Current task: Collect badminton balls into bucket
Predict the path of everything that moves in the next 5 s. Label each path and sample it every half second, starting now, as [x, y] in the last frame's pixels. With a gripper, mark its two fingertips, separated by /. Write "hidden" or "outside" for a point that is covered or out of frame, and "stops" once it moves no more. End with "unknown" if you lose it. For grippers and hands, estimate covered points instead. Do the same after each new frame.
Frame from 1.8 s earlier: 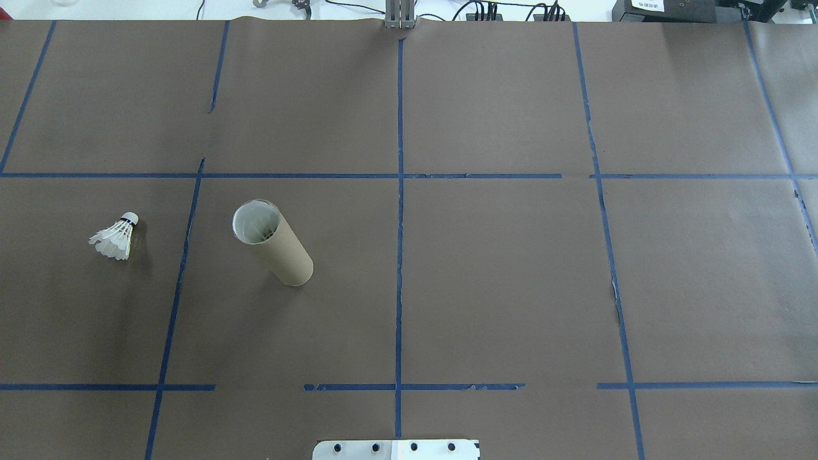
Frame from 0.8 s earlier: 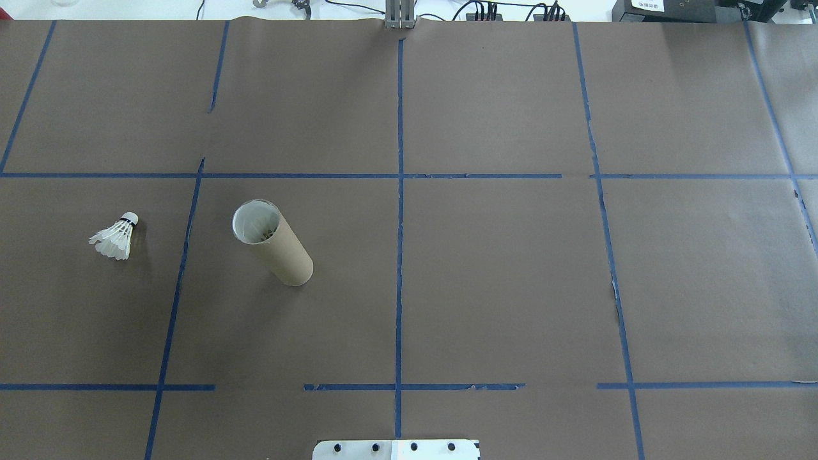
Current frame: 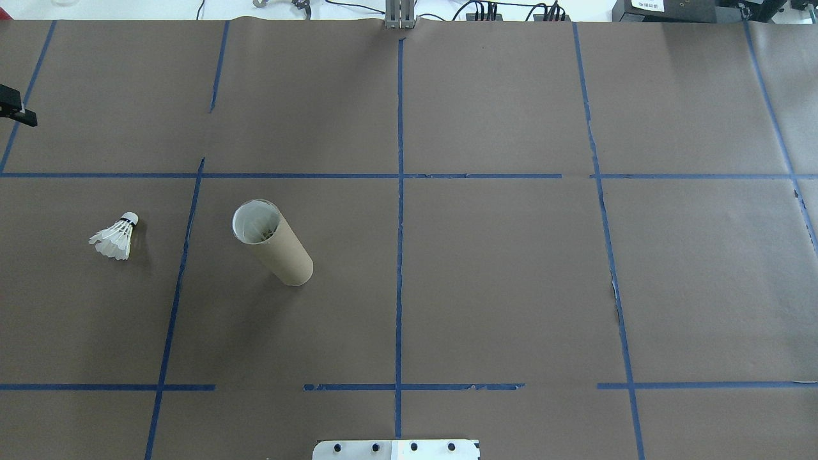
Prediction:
white feather shuttlecock: [115, 238] [115, 238] [115, 238] [115, 238] [115, 238] [115, 237] [114, 236] [106, 213] [94, 174] [73, 98] [80, 87]
black two-finger gripper: [36, 123]/[0, 153] [43, 180]/[12, 219] [92, 210]/[71, 257] [106, 212]/[88, 260] [119, 205]/[104, 253] [127, 210]/[108, 243] [125, 221]/[110, 237] [118, 200]/[105, 210] [108, 161]/[95, 169] [93, 88]/[84, 93] [104, 81]/[99, 85]

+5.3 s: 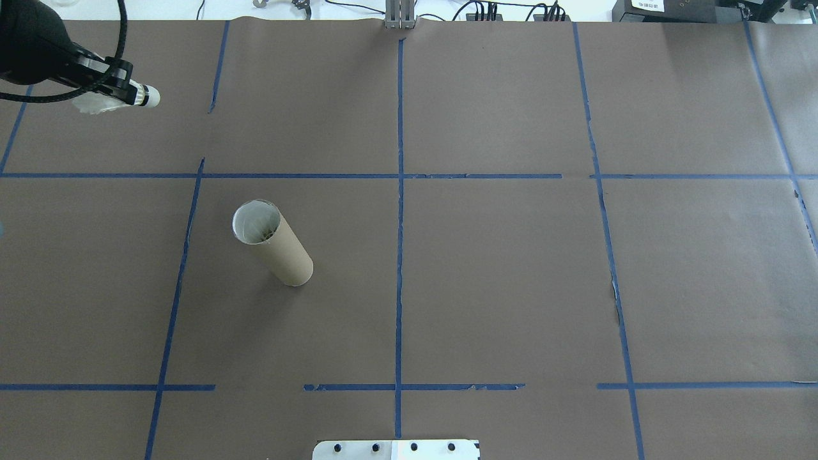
white feather shuttlecock: [111, 97] [149, 110] [189, 135] [220, 156] [237, 171] [240, 189] [235, 201] [244, 213] [257, 226] stops
black two-finger gripper: [135, 97]/[130, 95] [180, 117]/[177, 111] [226, 149]/[225, 141] [256, 174]/[258, 165] [266, 190]/[270, 181] [268, 207]/[273, 198] [263, 220]/[268, 211] [267, 229]/[275, 219] [275, 240]/[285, 229] [276, 225]/[290, 214] [237, 156]/[249, 144]

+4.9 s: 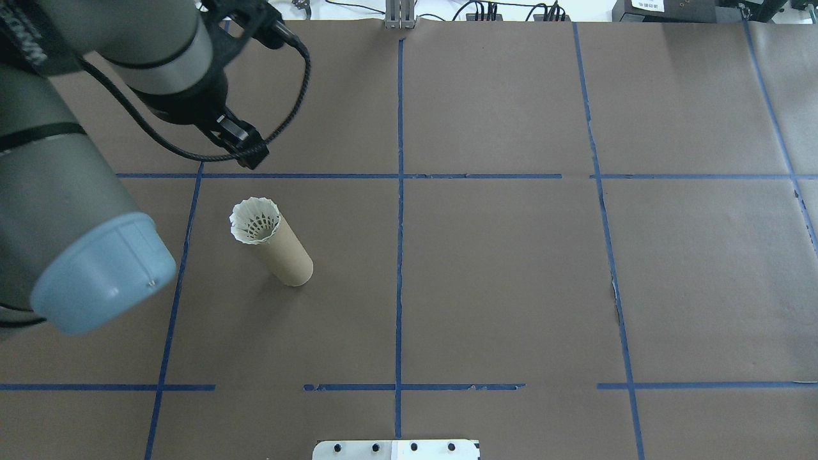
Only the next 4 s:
black two-finger gripper: [252, 166]/[265, 155] [172, 115]/[180, 101] [124, 92]/[130, 80] outside outside outside outside outside outside

